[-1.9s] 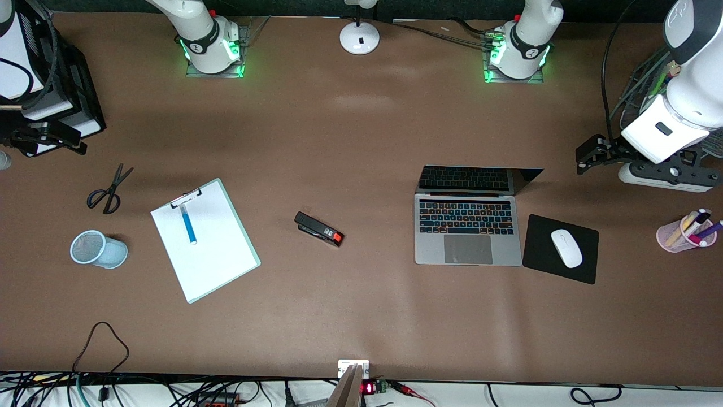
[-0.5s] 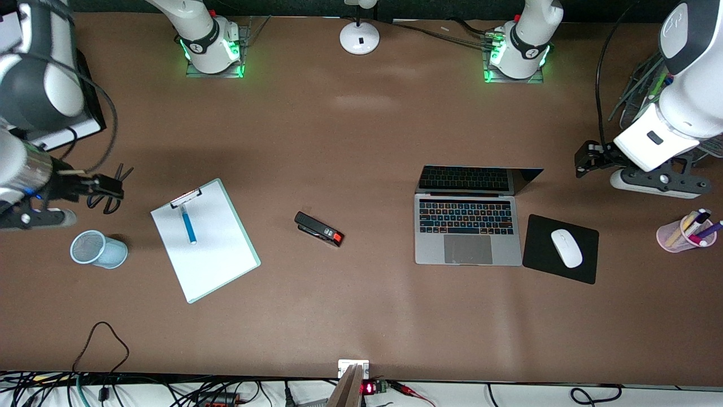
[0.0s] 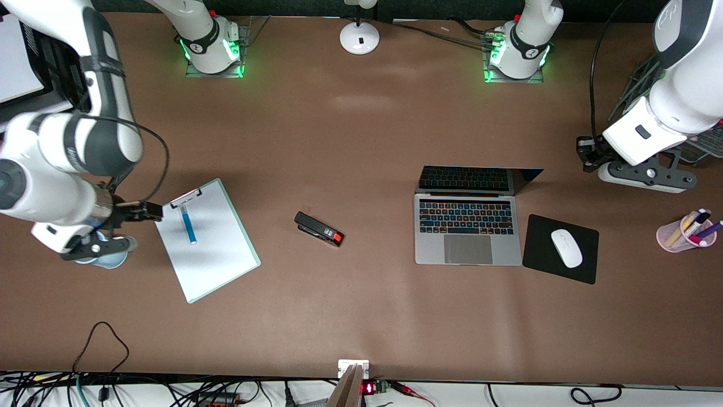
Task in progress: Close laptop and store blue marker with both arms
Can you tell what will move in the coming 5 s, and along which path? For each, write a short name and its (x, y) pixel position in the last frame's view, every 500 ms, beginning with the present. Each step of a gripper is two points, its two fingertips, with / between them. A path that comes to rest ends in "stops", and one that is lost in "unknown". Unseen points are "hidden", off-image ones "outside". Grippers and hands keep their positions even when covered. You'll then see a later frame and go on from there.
robot's left gripper: (584, 168)/(586, 169) (533, 152)/(533, 152) (479, 146)/(480, 146) (472, 154)/(472, 154) (484, 194)/(485, 194) (481, 225)/(482, 225) (478, 243)/(478, 243) (470, 248)/(470, 248) stops
robot's right gripper: (117, 222)/(155, 216) (140, 233)/(174, 227) (156, 239)/(188, 232) (167, 244)/(197, 235) (170, 243)/(199, 232) (174, 241)/(197, 232) (176, 241)/(196, 232) (179, 240)/(196, 232) (184, 239)/(198, 233) stops

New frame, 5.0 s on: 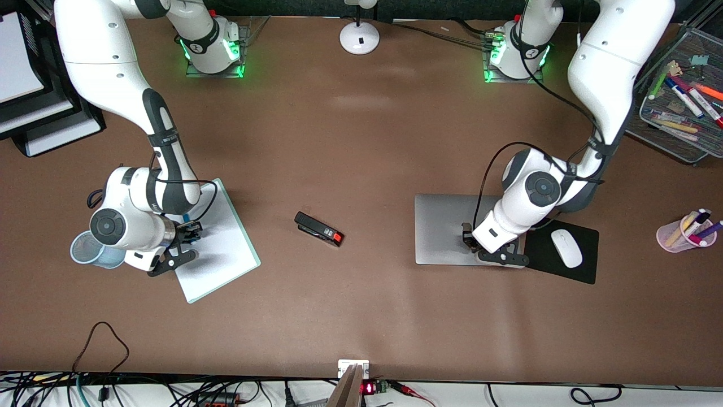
blue marker: (188, 224) (188, 224) (186, 226) (173, 232) (146, 232) (115, 236) (99, 239) (94, 239) stops
robot's left gripper: (472, 250)/(473, 250) (498, 227)/(506, 228) (516, 211)/(552, 216) (538, 184)/(583, 192) (585, 175)/(630, 182) (585, 169)/(630, 175) stops
robot's right gripper: (186, 239)/(196, 235) (188, 239)/(194, 236) (187, 242)/(193, 240) (174, 250)/(179, 247) (149, 243)/(154, 238) (121, 240)/(125, 233) (104, 238)/(108, 231) (88, 236)/(91, 230) (85, 242)/(88, 235) stops

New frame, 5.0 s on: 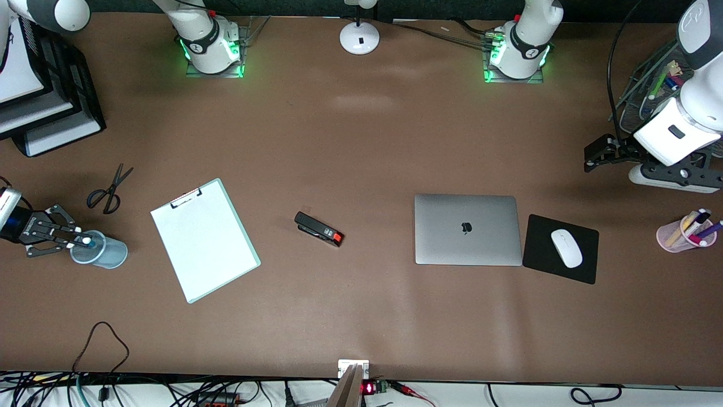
robot's right gripper: (89, 244)/(92, 237) (87, 246)/(90, 240) (96, 243)/(99, 237) (98, 243)/(100, 237) (97, 243)/(102, 234) (71, 254)/(86, 222) (44, 250)/(59, 212) (54, 243)/(68, 201) (101, 238)/(117, 198) (119, 225)/(148, 196) (122, 205)/(160, 196)

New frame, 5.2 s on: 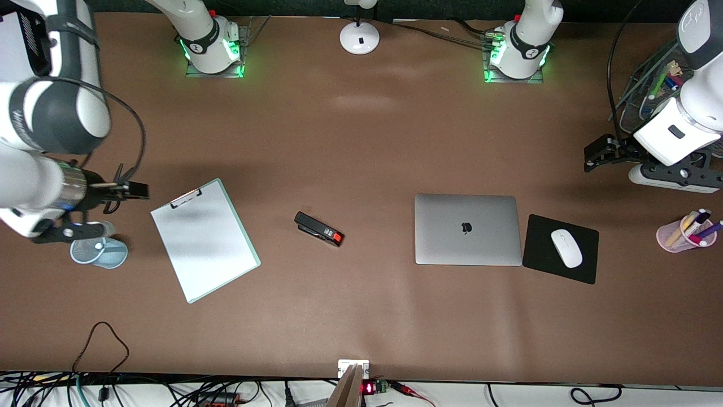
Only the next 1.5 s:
robot's right gripper: (104, 198)/(144, 194) (26, 174)/(69, 177) (36, 166)/(79, 168) (38, 148)/(81, 150)

